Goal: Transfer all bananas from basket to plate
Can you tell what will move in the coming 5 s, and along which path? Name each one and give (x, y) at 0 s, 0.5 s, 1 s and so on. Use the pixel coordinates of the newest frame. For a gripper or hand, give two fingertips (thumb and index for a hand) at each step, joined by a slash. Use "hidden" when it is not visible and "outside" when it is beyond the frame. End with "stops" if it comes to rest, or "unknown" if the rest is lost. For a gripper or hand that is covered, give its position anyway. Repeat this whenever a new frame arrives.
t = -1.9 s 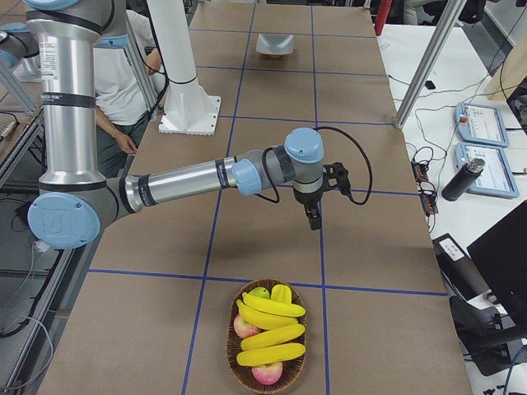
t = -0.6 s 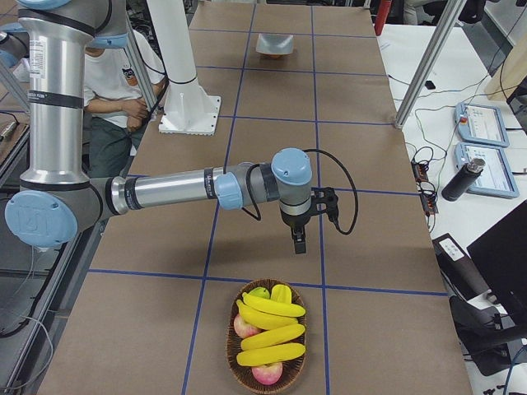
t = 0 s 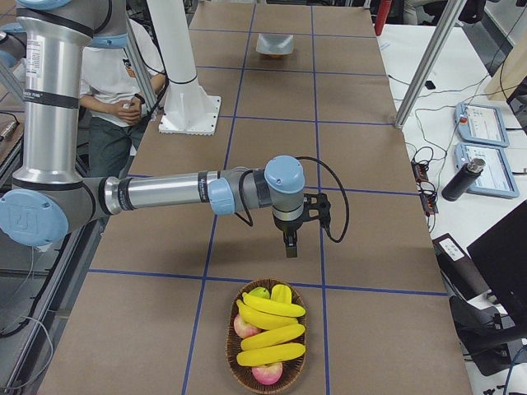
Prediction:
hand on the left: (138, 105)/(140, 112) (135, 134)/(133, 141) (133, 146)/(130, 152) stops
robot's right gripper: (289, 225)/(292, 252) (274, 233)/(276, 261) (265, 248)/(266, 276) (249, 263)/(247, 291) (237, 278)/(235, 307) (233, 289)/(230, 320) (237, 296)/(233, 328) (240, 301)/(235, 328) (243, 304)/(238, 331) (250, 299)/(243, 325) (251, 297)/(244, 324)

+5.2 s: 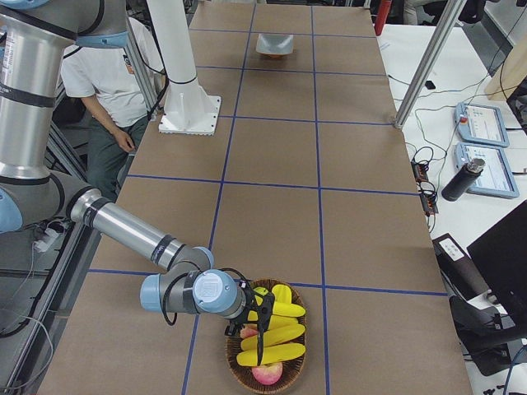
yellow banana: (265, 318) (266, 317) (267, 316) (272, 314) (278, 312) (290, 292) (306, 260) (322, 224) (325, 160) (321, 117) (311, 91)
curved yellow banana: (273, 306) (274, 305) (275, 304) (279, 302) (283, 300) (284, 301) stops
robot's left gripper: outside outside outside outside outside outside outside outside (306, 3)/(308, 8) (306, 17)/(311, 20) (302, 31)/(313, 32)
robot's right gripper: (250, 299)/(243, 324) (249, 302)/(243, 325) (250, 307)/(247, 319) (258, 300)/(256, 312) (260, 301)/(257, 313) (266, 295)/(263, 308) (282, 272)/(280, 284) (305, 214)/(304, 226) (314, 149)/(314, 159) (308, 106)/(307, 115) (297, 86)/(298, 95)

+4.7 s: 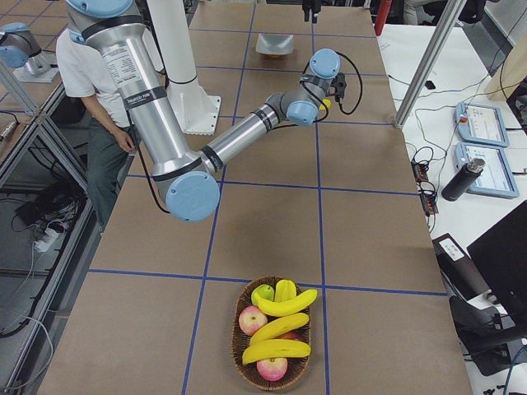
yellow banana: (318, 104) (307, 83) (303, 74) (301, 67) (298, 59) (297, 57) (296, 55) (296, 53) (294, 50) (285, 43) (276, 36)
robot's left gripper: (306, 23)/(313, 24) (300, 36)/(312, 37) (302, 46)/(316, 47) (304, 51)/(320, 52) (303, 53)/(318, 54) (303, 55)/(316, 56) (306, 57)/(312, 57) (306, 57)/(312, 57) (299, 50)/(304, 51) (292, 39)/(295, 40) (284, 34)/(287, 36)
robot's right gripper: (303, 97)/(303, 106) (295, 79)/(295, 87) (286, 64)/(286, 72) (284, 59)/(284, 67) (282, 56)/(283, 65) (281, 54)/(282, 62) (282, 53)/(282, 61) (281, 46)/(282, 64) (285, 57)/(286, 79) (296, 86)/(295, 109) (306, 119)/(304, 141)

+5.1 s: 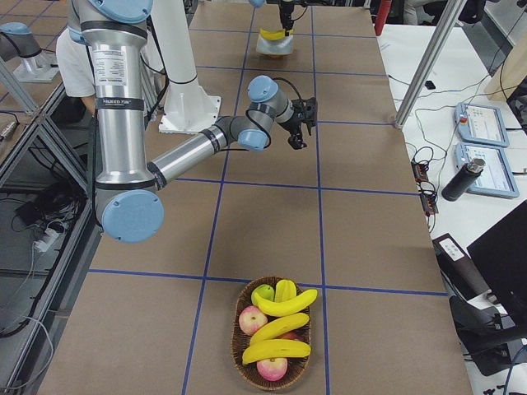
robot's left gripper: (283, 34)/(285, 37) (282, 35)/(284, 38) (281, 34)/(285, 39) (281, 30)/(287, 37) (289, 21)/(296, 27) (291, 18)/(299, 23) stops
robot's right gripper: (307, 124)/(305, 146) (306, 141)/(305, 164) (309, 149)/(308, 172) (306, 171)/(306, 196) (295, 220)/(296, 248) (281, 257)/(282, 286) (275, 281)/(272, 310) (282, 290)/(277, 317) (278, 290)/(273, 314) (273, 296)/(269, 319) (273, 301)/(271, 313)

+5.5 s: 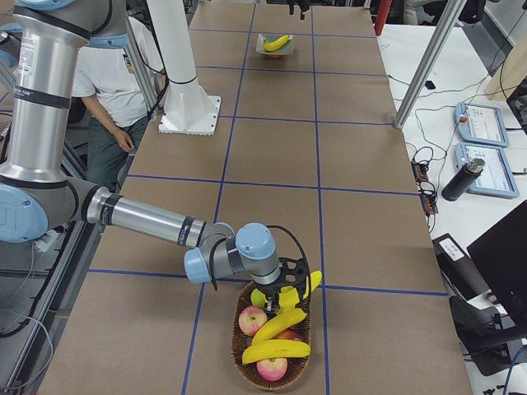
curved yellow banana: (295, 291) (305, 238) (315, 184) (315, 119) (310, 96) (305, 75) (303, 63) (305, 59) (306, 56) stops
robot's left gripper: (291, 16)/(300, 20) (296, 18)/(307, 22) (302, 30)/(316, 32) (304, 42)/(319, 42) (307, 54)/(322, 50) (306, 60)/(321, 56) (305, 60)/(320, 55) (306, 59)/(320, 54) (310, 60)/(319, 57) stops
robot's right gripper: (279, 293)/(278, 306) (289, 251)/(290, 263) (309, 182)/(310, 193) (306, 118)/(305, 127) (290, 82)/(289, 90) (287, 66)/(285, 75) (289, 62)/(287, 70) (289, 56)/(286, 64) (289, 55)/(285, 64) (290, 51)/(285, 63) (294, 46)/(285, 68)

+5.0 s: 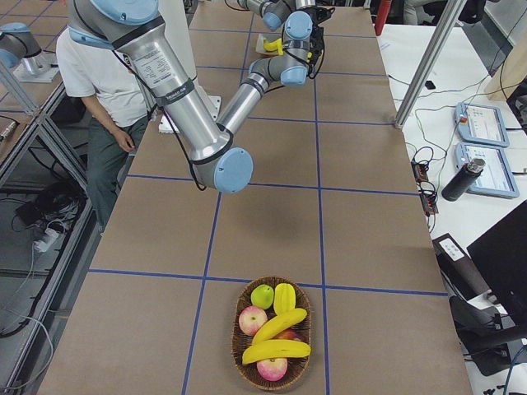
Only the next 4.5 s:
curved yellow banana: (306, 54) (299, 50) (293, 46) (287, 41) (283, 42) (280, 43) (276, 44) (277, 44) stops
robot's left gripper: (309, 61)/(316, 58) (309, 48)/(315, 45) (303, 40)/(309, 40) (294, 38)/(299, 40) (289, 37)/(294, 40) (287, 40)/(292, 43) (283, 42)/(287, 45) (279, 38)/(286, 44) (280, 35)/(290, 42) (290, 25)/(301, 28)
robot's right gripper: (294, 46)/(285, 67) (294, 60)/(285, 82) (299, 85)/(292, 107) (300, 93)/(293, 115) (300, 95)/(293, 117) (300, 97)/(293, 119) (299, 96)/(292, 118) (299, 93)/(292, 116) (305, 105)/(297, 128) (300, 169)/(295, 195)

